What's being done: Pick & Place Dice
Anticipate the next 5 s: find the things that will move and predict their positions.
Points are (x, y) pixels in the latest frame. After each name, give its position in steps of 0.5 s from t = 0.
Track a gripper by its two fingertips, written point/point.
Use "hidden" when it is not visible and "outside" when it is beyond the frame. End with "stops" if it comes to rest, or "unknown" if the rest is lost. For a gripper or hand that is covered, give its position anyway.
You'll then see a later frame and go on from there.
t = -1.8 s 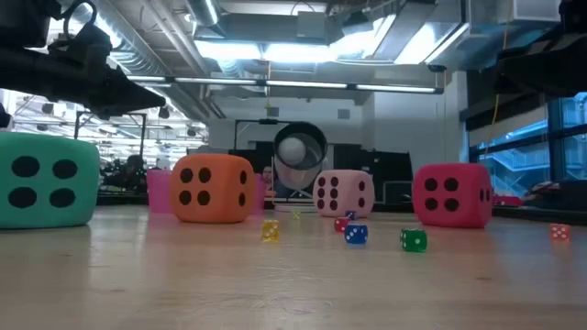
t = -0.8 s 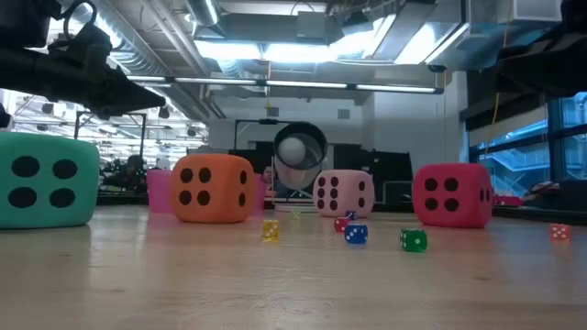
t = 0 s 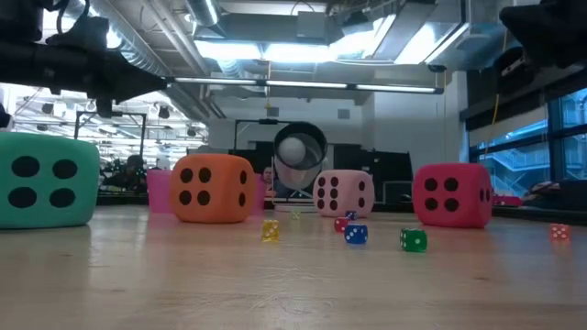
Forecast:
large green foam die: (42, 181) (42, 181) (42, 181) (42, 181) (42, 181) (42, 181) (42, 181) (42, 181) (52, 181) (76, 182) (101, 183)
robot's left gripper: (165, 88)/(165, 87) (162, 107)/(162, 106) (162, 103)/(163, 101) (166, 82)/(166, 80) (161, 52)/(154, 38) outside outside outside outside (41, 172)/(23, 177) (57, 174)/(41, 178)
robot's right gripper: (507, 10)/(505, 11) (499, 12)/(498, 14) (480, 17)/(480, 18) (469, 33)/(468, 35) (470, 15)/(458, 40) (474, 1)/(456, 39) (455, 21)/(440, 58) (433, 51)/(420, 88) (422, 48)/(410, 86) (408, 45)/(395, 84) (397, 47)/(386, 85)

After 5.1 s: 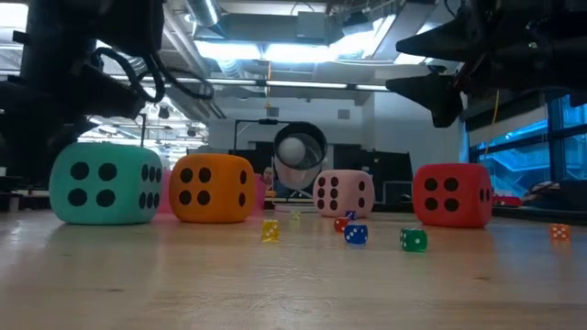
robot's left gripper: (43, 173)/(25, 177) (44, 109)/(30, 99) (134, 18)/(131, 2) (138, 36)/(127, 15) (132, 35)/outside (105, 83)/(84, 69) (102, 124)/(82, 128) (109, 113)/(93, 118) (110, 126)/(94, 137) (118, 127)/(104, 138) (112, 140)/(99, 154)
robot's right gripper: (397, 48)/(386, 84) (401, 57)/(386, 87) (402, 29)/(386, 63) (397, 16)/(382, 56) (395, 29)/(381, 69) (395, 52)/(382, 87) (396, 67)/(383, 98) (394, 74)/(383, 102) (394, 75)/(383, 102) (394, 79)/(384, 106) (395, 80)/(384, 107)

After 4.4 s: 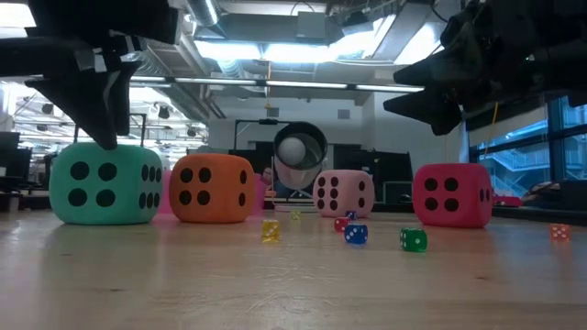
large green foam die: (105, 183) (106, 183) (107, 183) (107, 183) (108, 180) (109, 178) (102, 174) (124, 137) (163, 105) (195, 97) (214, 114)
robot's left gripper: (118, 126)/(104, 136) (110, 141)/(97, 154) (112, 161)/(99, 177) (111, 165)/(103, 176) (101, 179)/(100, 180) (111, 153)/(111, 153) (109, 138)/(109, 138) (133, 96)/(133, 96) (153, 62)/(153, 62) (195, 64)/(195, 64) (214, 90)/(214, 90)

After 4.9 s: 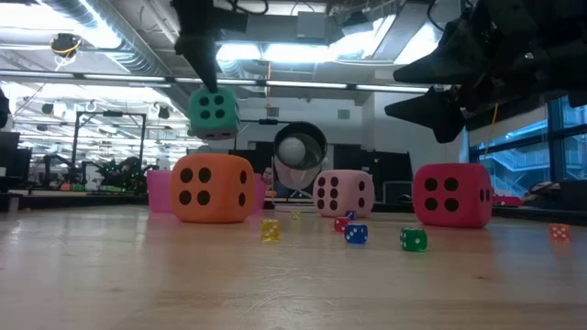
robot's left gripper: (212, 87)/(212, 87) (216, 119)/(216, 119) (212, 138)/(212, 138) (203, 150)/(203, 150) (225, 97)/(225, 97) (222, 103)/(223, 103) (236, 120)/(240, 122) (242, 153)/(245, 156) (240, 165)/(242, 168) (225, 169)/(226, 173) (221, 166)/(222, 170)
robot's right gripper: (395, 78)/(385, 111) (395, 79)/(385, 110) (392, 82)/(384, 111) (392, 82)/(384, 111) (391, 82)/(384, 112) (386, 86)/(383, 114) (383, 91)/(381, 116) (385, 96)/(382, 121) stops

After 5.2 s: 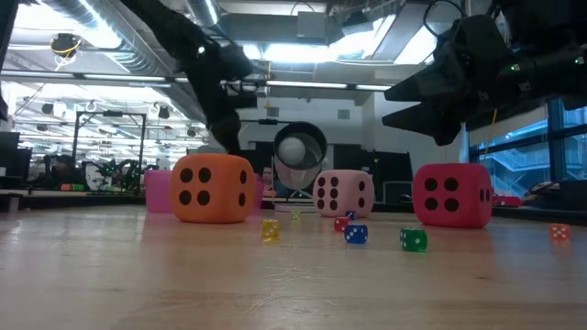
robot's left gripper: (233, 152)/(235, 155) (228, 111)/(229, 109) (203, 87)/(203, 82) (196, 57)/(193, 50) (190, 53)/(184, 49) (207, 78)/(203, 69) (207, 107)/(195, 108) (205, 134)/(191, 146) (216, 129)/(205, 140) (215, 147)/(202, 163) (215, 150)/(203, 167)
robot's right gripper: (385, 97)/(382, 121) (385, 97)/(382, 121) (385, 97)/(382, 121) (385, 95)/(382, 122) (385, 97)/(383, 124) (387, 110)/(385, 134) stops

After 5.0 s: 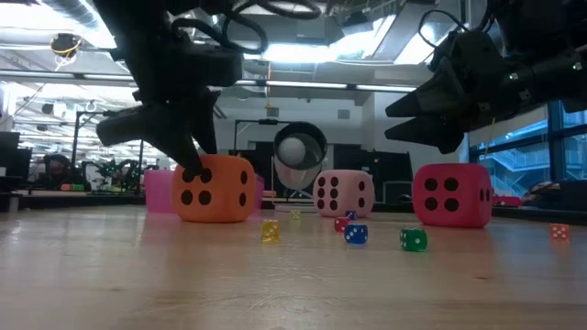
large orange foam die: (214, 188) (215, 188) (216, 188) (217, 188) (218, 188) (219, 184) (220, 175) (221, 166) (216, 144) (209, 120) (204, 133)
robot's left gripper: (215, 150)/(203, 167) (214, 171)/(201, 190) (215, 175)/(204, 195) (214, 190)/(209, 198) (210, 198)/(208, 201) (212, 195)/(211, 197) (219, 174)/(218, 175) (221, 141)/(221, 141) (219, 109)/(219, 109) (206, 94)/(206, 94) (208, 114)/(208, 114)

